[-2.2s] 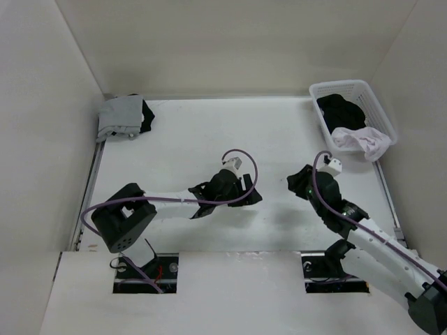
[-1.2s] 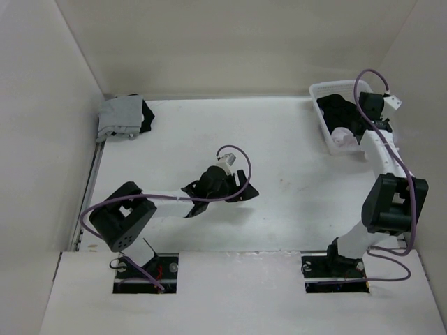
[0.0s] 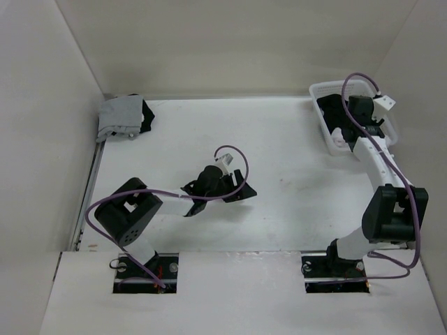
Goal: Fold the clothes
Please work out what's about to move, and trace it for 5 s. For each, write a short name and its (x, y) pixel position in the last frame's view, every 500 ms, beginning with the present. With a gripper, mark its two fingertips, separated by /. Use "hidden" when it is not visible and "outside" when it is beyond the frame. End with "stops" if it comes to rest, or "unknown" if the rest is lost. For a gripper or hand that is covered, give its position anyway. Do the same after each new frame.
white tank top: (360, 140) (360, 140) (317, 155) (251, 190) (230, 124) (232, 118) (232, 159) (233, 164) (232, 164) (231, 166) (231, 168)
robot's left gripper: (246, 195)/(256, 193) (245, 194)/(255, 192) (225, 174)/(234, 170) (187, 158)/(195, 152) (183, 167)/(193, 160) (179, 166)/(188, 158) (190, 189)/(198, 184) (191, 168)/(195, 165) (193, 167)/(194, 166) (186, 172)/(188, 171) (185, 189)/(186, 188)
robot's right gripper: (353, 127)/(362, 134) (355, 134)/(355, 134) (356, 73)/(356, 73) (283, 86)/(283, 86) (227, 74)/(227, 74) (241, 148)/(241, 148) (261, 195)/(261, 195) (253, 209)/(255, 209) (251, 205)/(258, 206) (244, 225)/(254, 224) (242, 222)/(250, 223)

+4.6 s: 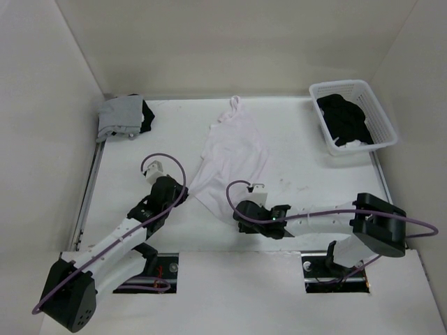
white tank top: (231, 166) (231, 169) (230, 168) (225, 155) (222, 161) (227, 48) (222, 128) (222, 161) (223, 184) (228, 169) (228, 161)
robot's left gripper: (185, 188)/(186, 187) (186, 189)/(187, 188) (182, 177)/(183, 176) (109, 112)/(110, 111) (142, 90)/(144, 89) (146, 34)/(147, 32) (146, 84)/(147, 83) (158, 185)/(159, 184) (149, 187)/(150, 186) (179, 133)/(181, 132) (188, 114)/(191, 111)
robot's right gripper: (240, 224)/(246, 224) (248, 222)/(250, 222) (264, 206)/(264, 206) (325, 118)/(325, 118) (280, 76)/(280, 76) (287, 17)/(287, 17) (279, 91)/(279, 91) (264, 231)/(264, 231) (268, 240)/(268, 240) (284, 163)/(284, 163) (278, 137)/(278, 137)

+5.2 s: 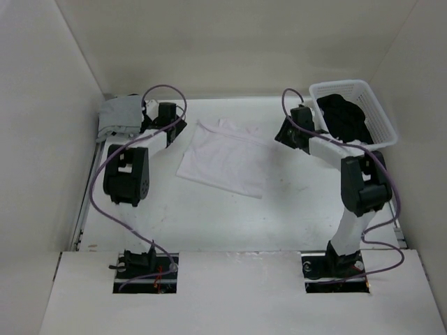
white tank top: (228, 158) (228, 158) (228, 158) (228, 158) (228, 158) (227, 160) (217, 174) (202, 200) (213, 208) (222, 179) (222, 181)
robot's left gripper: (176, 131)/(183, 124) (167, 182)/(174, 175) (169, 179)/(175, 172) (173, 175)/(176, 172) (175, 175)/(177, 172) (176, 174)/(177, 173) (162, 157)/(163, 156) (121, 142)/(122, 142) (167, 167)/(168, 166) (182, 133)/(183, 132) (173, 154)/(174, 152)
robot's right gripper: (276, 138)/(282, 141) (263, 192)/(264, 192) (258, 197)/(264, 198) (256, 192)/(261, 193) (259, 192)/(263, 194) (262, 195)/(262, 195) (265, 191)/(265, 191) (275, 194)/(275, 194) (277, 182)/(277, 182) (270, 147)/(270, 147) (270, 168)/(270, 168)

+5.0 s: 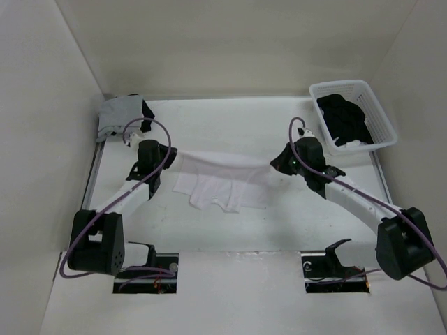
white tank top: (222, 180) (220, 187) (222, 191) (222, 191) (223, 192) (225, 193) (226, 194) (228, 194) stops
robot's left gripper: (174, 149)/(175, 148) (163, 170)/(164, 168) (159, 189)/(161, 185) (203, 180)/(207, 177) (212, 183)/(216, 181) (197, 171)/(201, 169) (179, 164)/(182, 161) (186, 168)/(189, 165) (207, 184)/(211, 181) stops
robot's right gripper: (271, 162)/(271, 162) (265, 194)/(265, 194) (268, 211)/(270, 212) (266, 198)/(274, 201) (261, 197)/(261, 197) (266, 190)/(266, 190) (226, 175)/(226, 175) (204, 172)/(212, 173) (219, 184)/(219, 184) (221, 170)/(221, 170) (221, 162)/(221, 162)

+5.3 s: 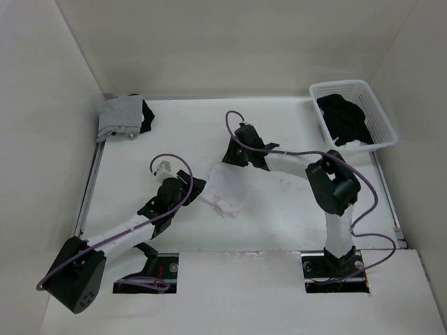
white tank top: (227, 190) (230, 175) (233, 160) (197, 113) (141, 101) (120, 116) stops
robot's left gripper: (197, 187)/(204, 181) (209, 205)/(218, 195) (233, 180)/(234, 178) (204, 100)/(205, 98) (120, 124)/(123, 117) (141, 143)/(143, 133) (232, 168)/(241, 166) (237, 201)/(249, 202) (237, 196)/(248, 196) stops
robot's right gripper: (223, 161)/(228, 162) (237, 167)/(247, 168) (255, 168)/(264, 169) (260, 175)/(269, 177) (259, 175)/(268, 177) (263, 177)/(263, 177) (282, 133)/(283, 134) (351, 117)/(359, 123) (353, 116)/(362, 121) (353, 123)/(353, 123) (365, 85)/(365, 85)

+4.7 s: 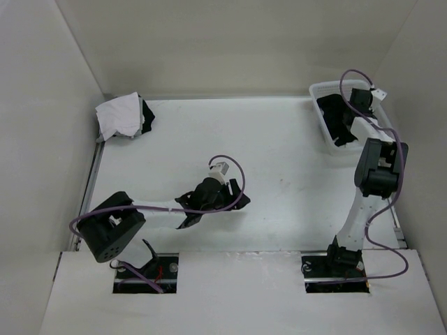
black tank top: (343, 120) (336, 106) (282, 149) (241, 166) (231, 120) (229, 151) (227, 168) (226, 167) (226, 143) (230, 139) (233, 142)
robot's left gripper: (239, 199)/(249, 199) (227, 181)/(237, 179) (187, 159)/(195, 153) (171, 163)/(178, 155) (169, 163)/(177, 154) (182, 171)/(191, 163) (194, 166)/(198, 162) (168, 130)/(169, 128) (204, 72)/(205, 71) (203, 124)/(212, 120) (196, 152)/(204, 148)
robot's right gripper: (356, 122)/(356, 122) (356, 65)/(356, 65) (331, 47)/(331, 47) (228, 102)/(228, 102) (249, 73)/(249, 73) (280, 166)/(280, 166) (281, 164)/(281, 164) (277, 171)/(277, 171) (271, 181)/(271, 181) (265, 170)/(265, 170) (274, 166)/(274, 166)

